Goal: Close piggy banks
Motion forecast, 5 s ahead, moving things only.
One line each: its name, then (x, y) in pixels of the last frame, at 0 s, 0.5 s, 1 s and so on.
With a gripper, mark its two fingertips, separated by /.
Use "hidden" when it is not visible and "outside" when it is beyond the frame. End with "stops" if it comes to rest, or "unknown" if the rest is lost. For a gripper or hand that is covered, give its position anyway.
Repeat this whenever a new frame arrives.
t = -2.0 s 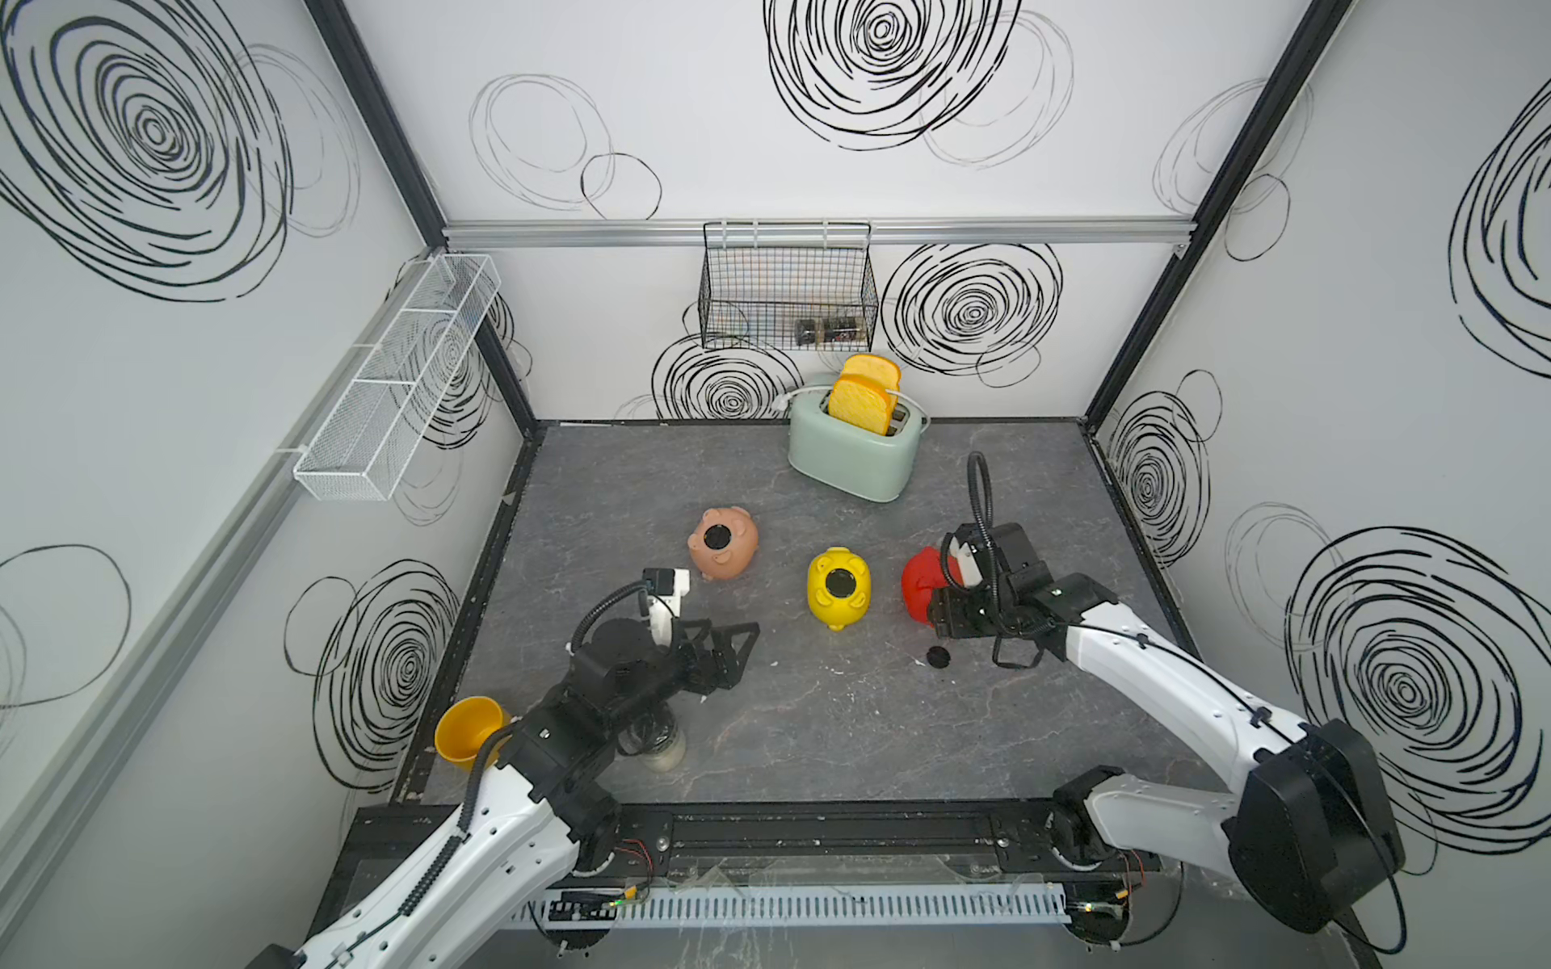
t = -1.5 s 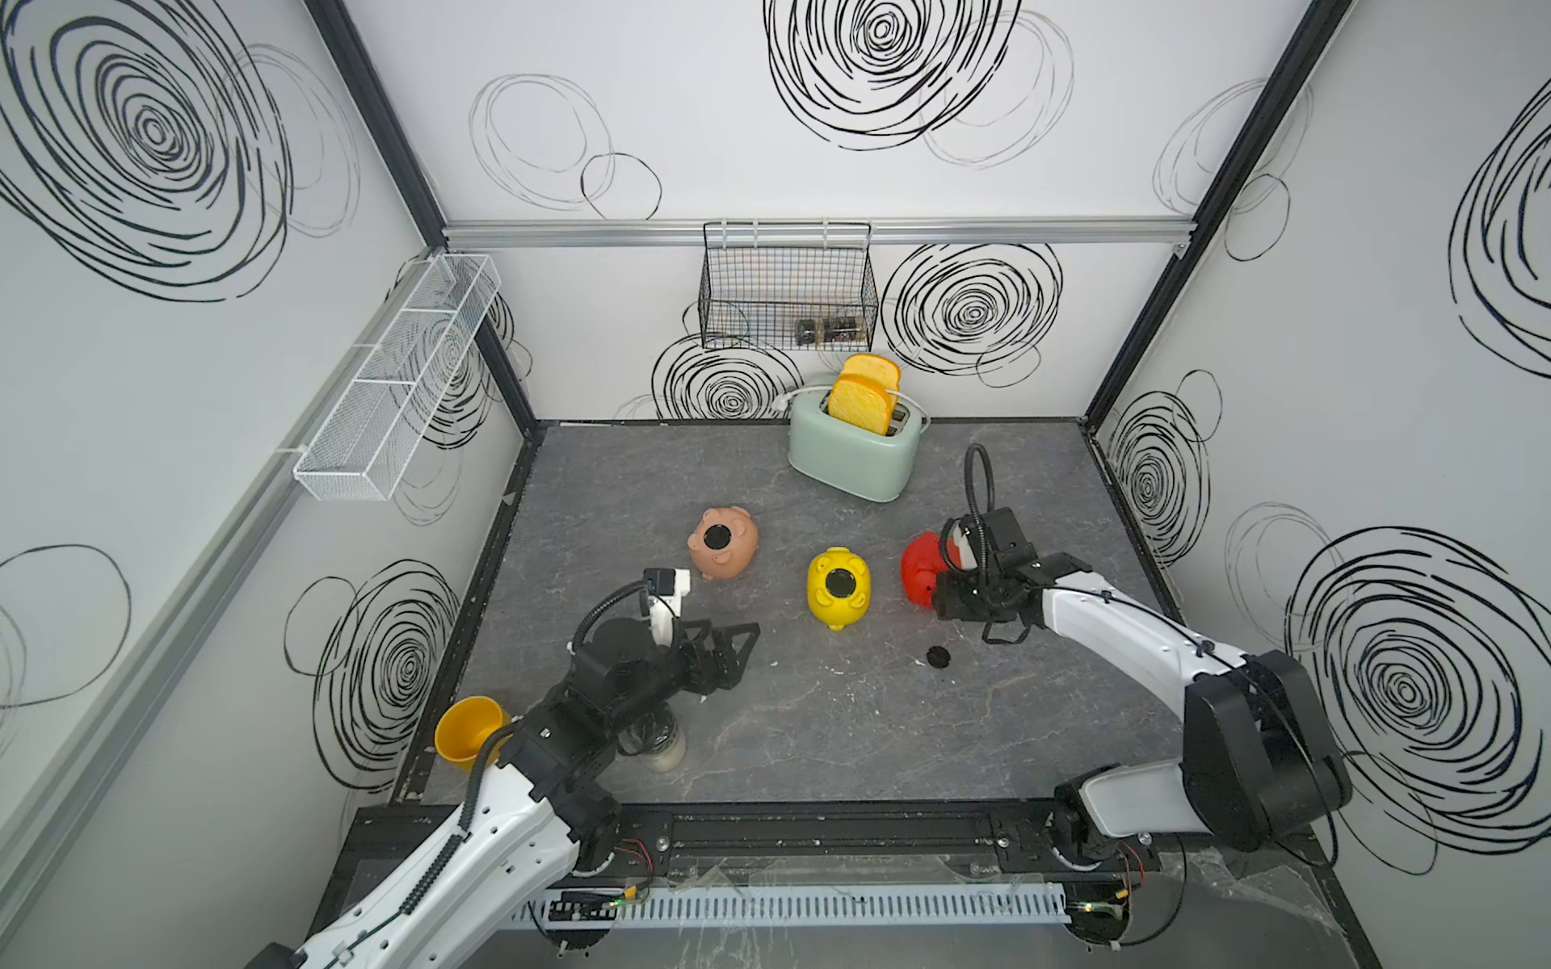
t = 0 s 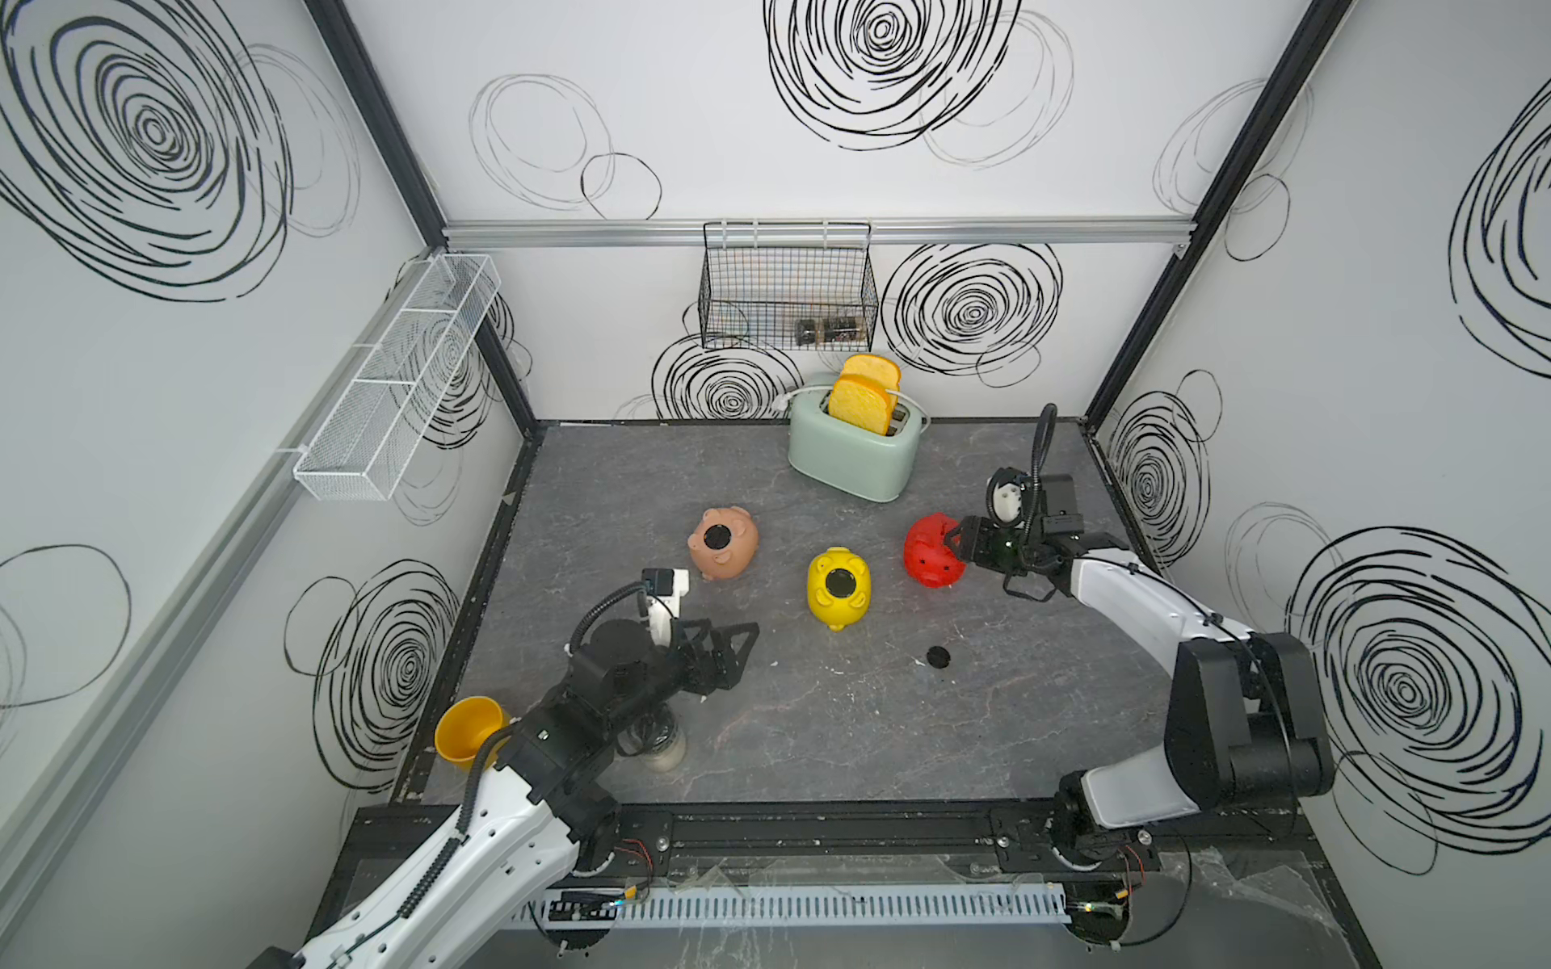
robot's right gripper: (944, 539)/(970, 547) (944, 544)/(965, 551) (950, 543)/(965, 549) (957, 543)/(972, 550) (963, 537)/(977, 545) (971, 533)/(983, 541) (977, 529)/(990, 538) (982, 532)/(996, 542) (980, 542)/(995, 553) (969, 551)/(984, 562) (964, 535)/(980, 546)

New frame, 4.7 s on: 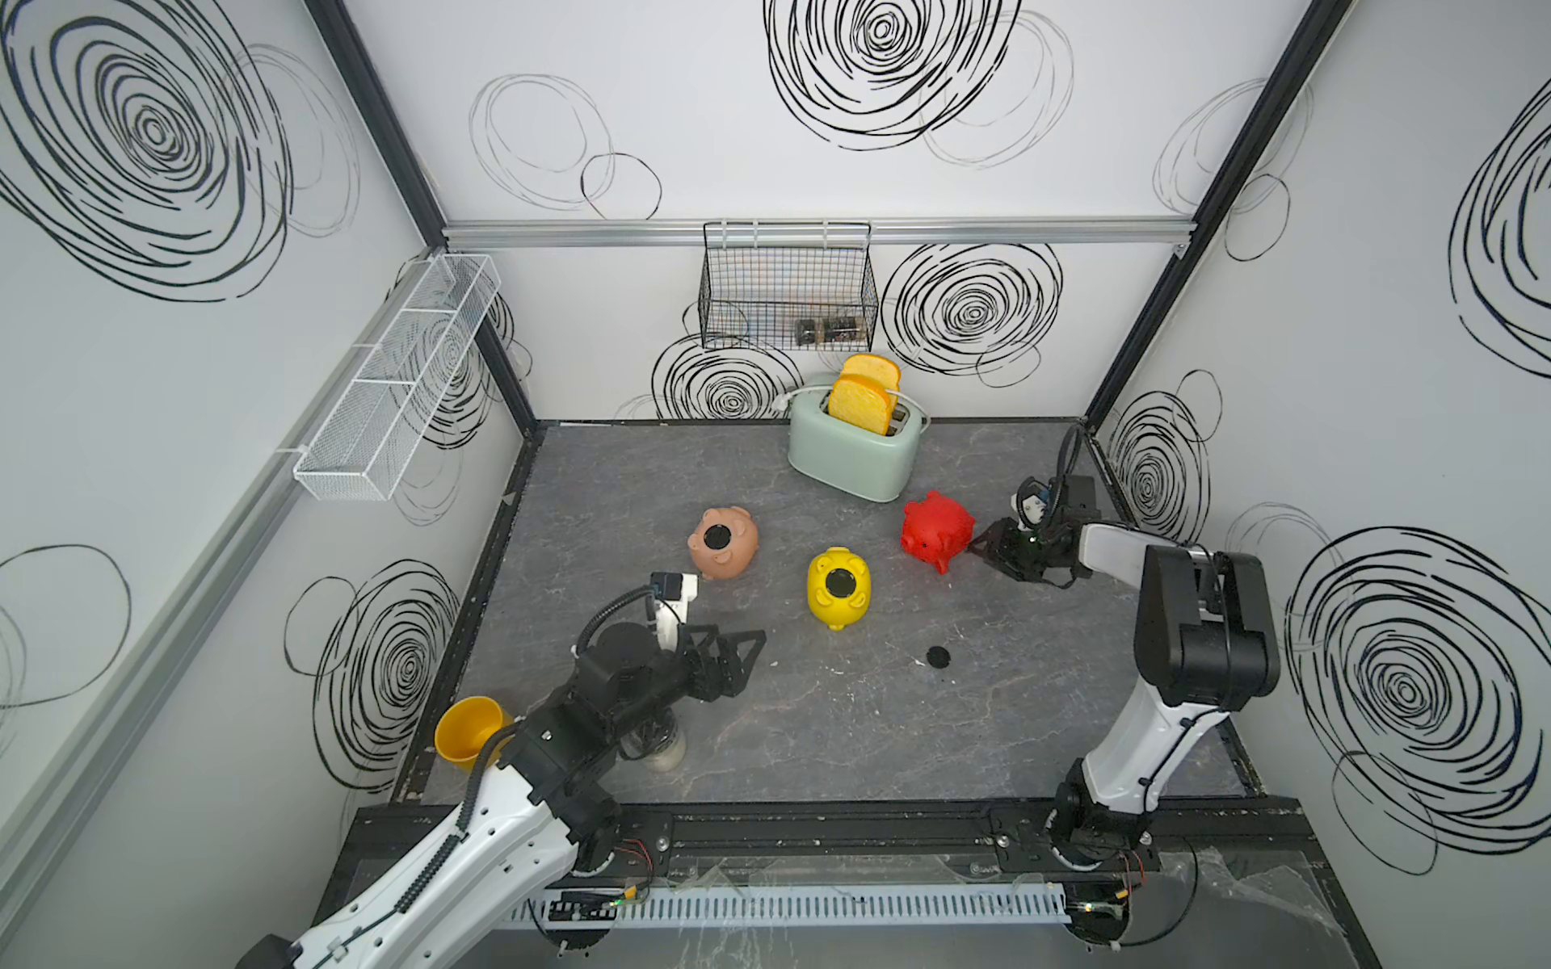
robot's right gripper: (967, 547)/(983, 558) (963, 533)/(979, 545) (967, 520)/(988, 535) (939, 476)/(982, 481) (903, 509)/(954, 495) (902, 510)/(952, 496) (911, 514)/(957, 503) (931, 503)/(964, 503) (945, 507)/(969, 514) (949, 507)/(974, 518) (960, 495)/(989, 509)

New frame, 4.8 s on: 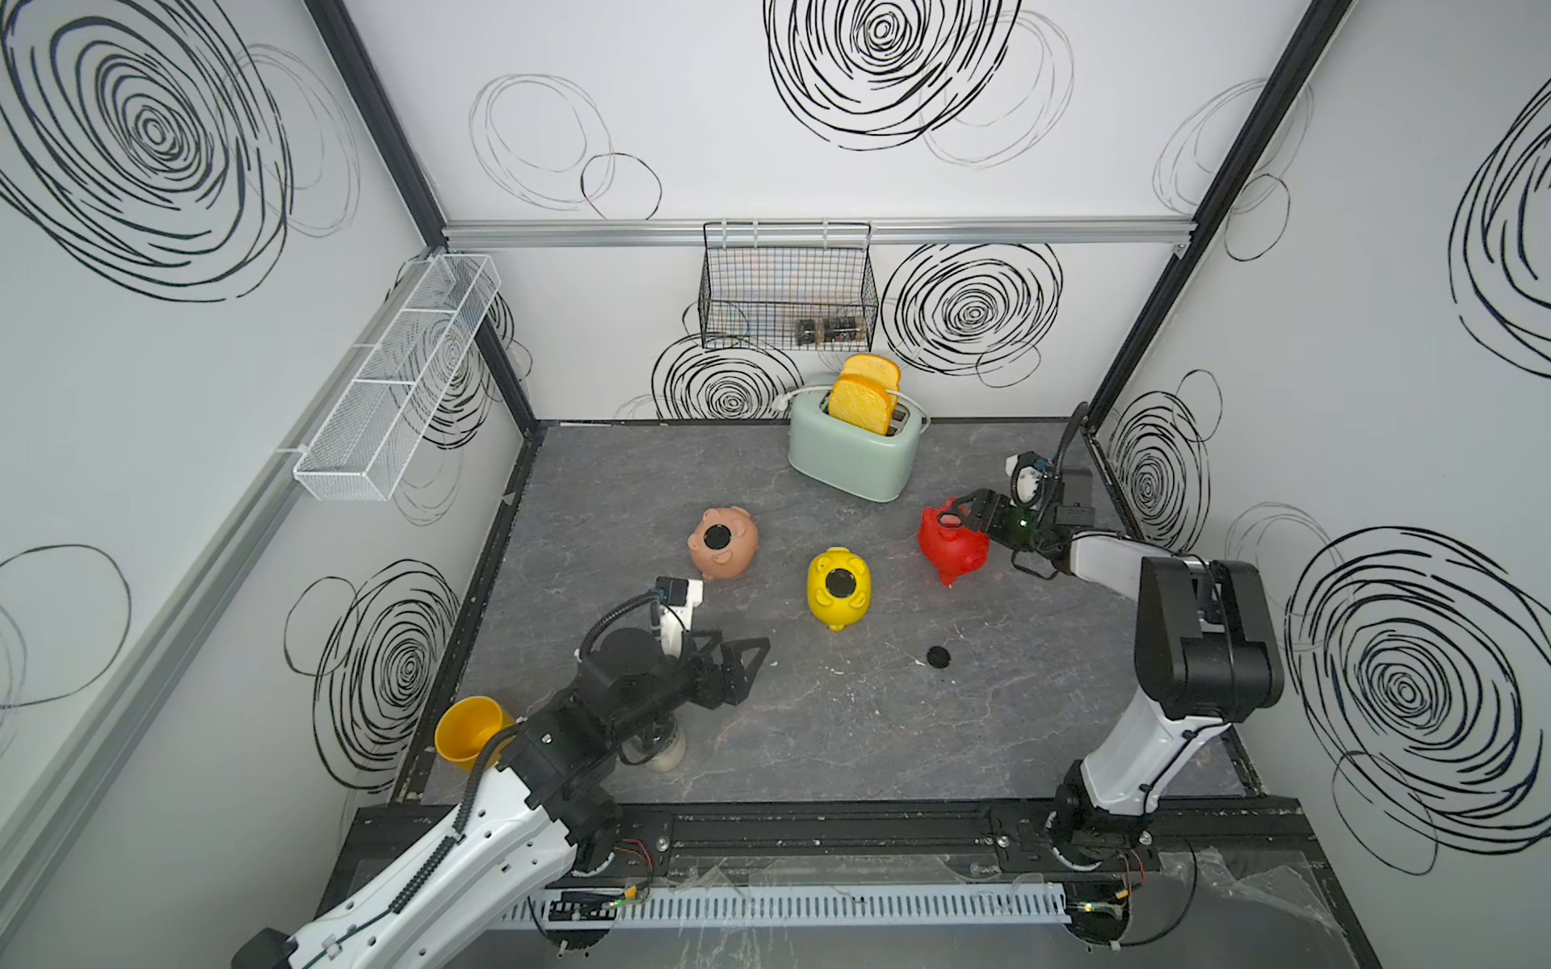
robot's left gripper: (721, 634)/(767, 643) (722, 634)/(768, 643) (723, 636)/(770, 644) (723, 636)/(770, 644) (723, 635)/(770, 644) (730, 629)/(778, 638) (807, 580)/(853, 593) (879, 542)/(918, 551) (906, 513)/(944, 518) (916, 501)/(951, 504) (922, 504)/(948, 506)
robot's right gripper: (952, 504)/(979, 518) (957, 479)/(989, 492) (936, 498)/(979, 506) (926, 512)/(976, 515) (928, 520)/(980, 521) (935, 525)/(988, 526) (987, 527)/(1032, 540) (999, 528)/(1038, 544) (997, 541)/(1031, 559) (994, 547)/(1028, 565) (990, 556)/(1020, 572)

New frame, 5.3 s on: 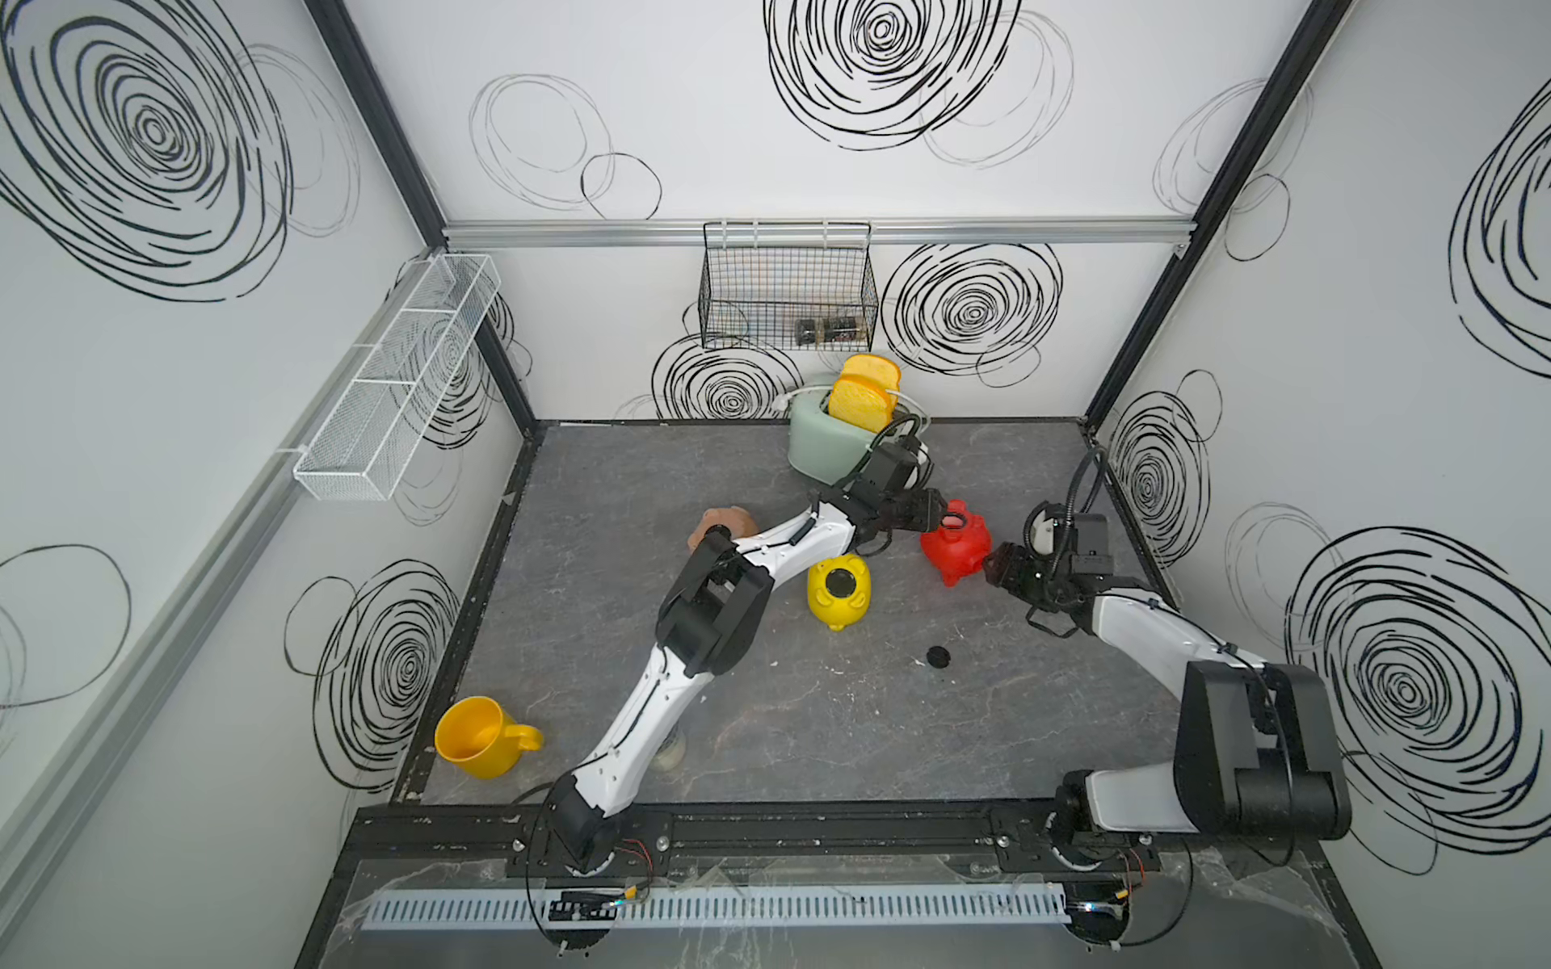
robot's left gripper: (927, 507)/(952, 510) (931, 514)/(956, 516) (924, 525)/(949, 526) (934, 549)/(961, 552) (919, 509)/(946, 513) (926, 500)/(953, 504) (930, 513)/(956, 516) (922, 534)/(947, 534) (929, 539)/(955, 541) (901, 545)/(929, 547) (836, 545)/(866, 556)
robot's right gripper: (983, 562)/(1012, 577) (980, 566)/(1008, 582) (987, 559)/(1014, 576) (988, 545)/(1013, 564) (993, 552)/(1020, 571) (983, 556)/(1012, 574) (978, 558)/(1007, 576) (978, 547)/(1006, 565) (984, 543)/(1012, 562) (1001, 533)/(1031, 551) (962, 577)/(985, 582)

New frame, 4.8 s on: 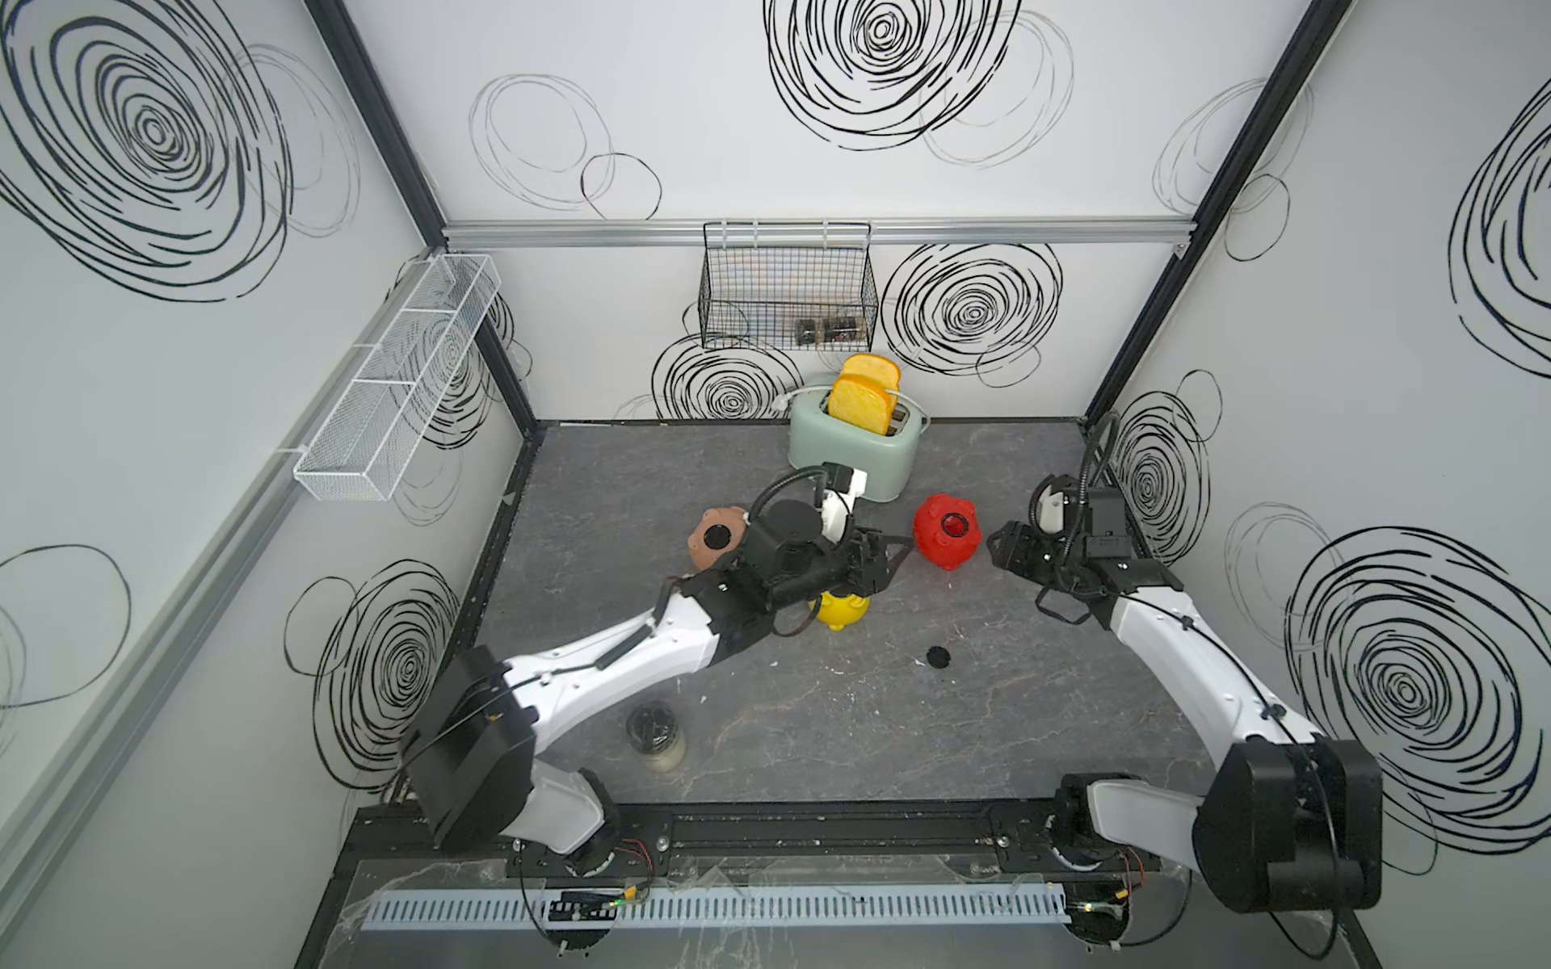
small black round plug: (938, 656) (938, 656) (938, 656) (938, 656) (938, 656) (937, 656) (935, 656) (933, 656) (933, 656) (944, 594) (955, 531)
robot's left gripper: (880, 533)/(910, 541) (786, 586)/(816, 600) (729, 609)/(763, 628) (708, 618)/(743, 638) stops
robot's right gripper: (987, 541)/(1017, 553) (922, 630)/(937, 630) (925, 657)/(939, 656) (935, 655)/(946, 656) (934, 658)/(945, 658) (932, 658)/(942, 658) (932, 659)/(942, 659) (933, 658)/(937, 658) (933, 658)/(935, 658) (948, 612)/(950, 612) (968, 517)/(970, 517)

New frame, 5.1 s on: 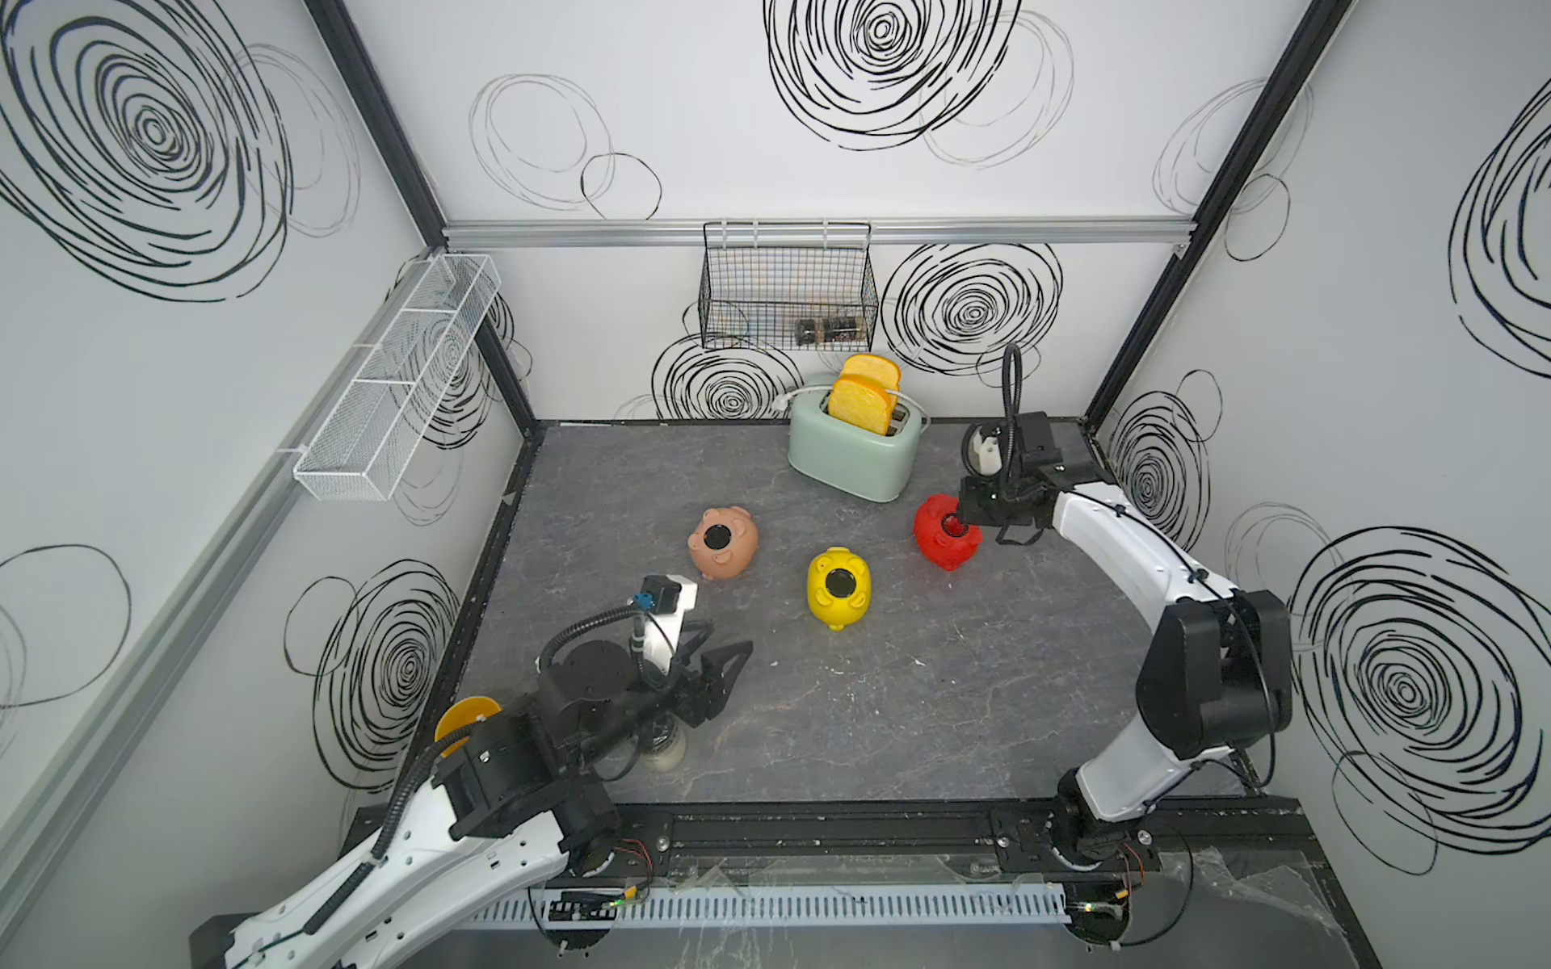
robot's left gripper: (714, 624)/(751, 645) (715, 624)/(753, 645) (715, 624)/(753, 645) (714, 623)/(753, 643) (715, 623)/(753, 644) (716, 625)/(755, 645) (788, 609)/(827, 626) (849, 528)/(895, 533) (875, 513)/(918, 511) (890, 518)/(930, 511) (909, 518)/(947, 510)

